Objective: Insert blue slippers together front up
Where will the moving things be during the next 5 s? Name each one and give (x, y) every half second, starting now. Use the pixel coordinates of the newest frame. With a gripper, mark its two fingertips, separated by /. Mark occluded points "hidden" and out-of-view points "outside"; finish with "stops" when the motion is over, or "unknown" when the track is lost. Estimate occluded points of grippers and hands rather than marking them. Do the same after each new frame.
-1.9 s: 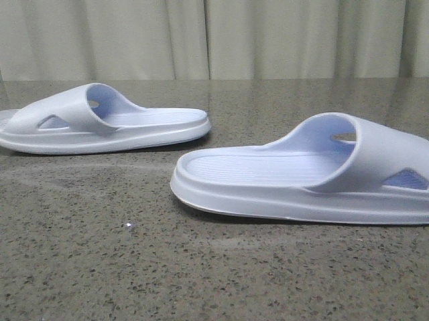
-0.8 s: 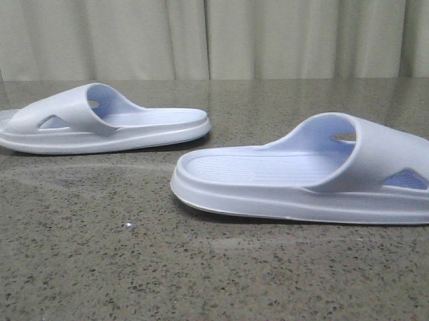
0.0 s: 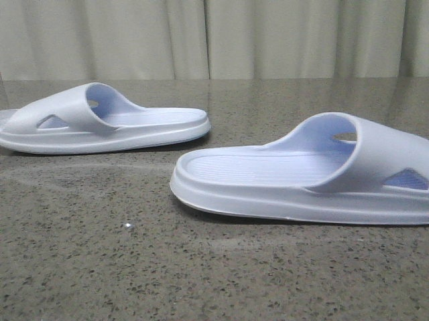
pale blue slipper: (102, 123) (102, 123) (102, 123) (102, 123) (102, 123) (102, 123) (102, 123) (102, 123) (95, 121) (86, 119) (77, 117)
pale blue slipper: (320, 177) (320, 177) (320, 177) (320, 177) (318, 177) (315, 177) (314, 177) (314, 177) (312, 147) (309, 110) (307, 73)

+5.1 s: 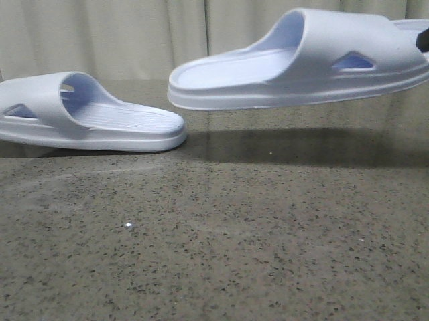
pale blue slipper: (75, 116) (84, 108) (92, 100) (101, 92) (95, 103) (102, 97) (116, 89) (113, 104) (115, 110) (119, 117) (121, 119)
pale blue slipper: (306, 66) (272, 69) (237, 72) (203, 76) (174, 87) (179, 78) (202, 70) (201, 92) (199, 90) stops
left gripper: outside outside outside (9, 64)/(0, 87) (13, 70)/(3, 90) (21, 68)/(8, 86) (30, 63)/(14, 78) (30, 61)/(14, 80) (34, 48)/(16, 80) outside outside
right gripper: (418, 43)/(428, 67) (377, 53)/(389, 74) (337, 62)/(351, 80) (296, 72)/(312, 87) (244, 85)/(259, 97) (239, 73)/(255, 86) (263, 48)/(280, 66) outside outside outside outside

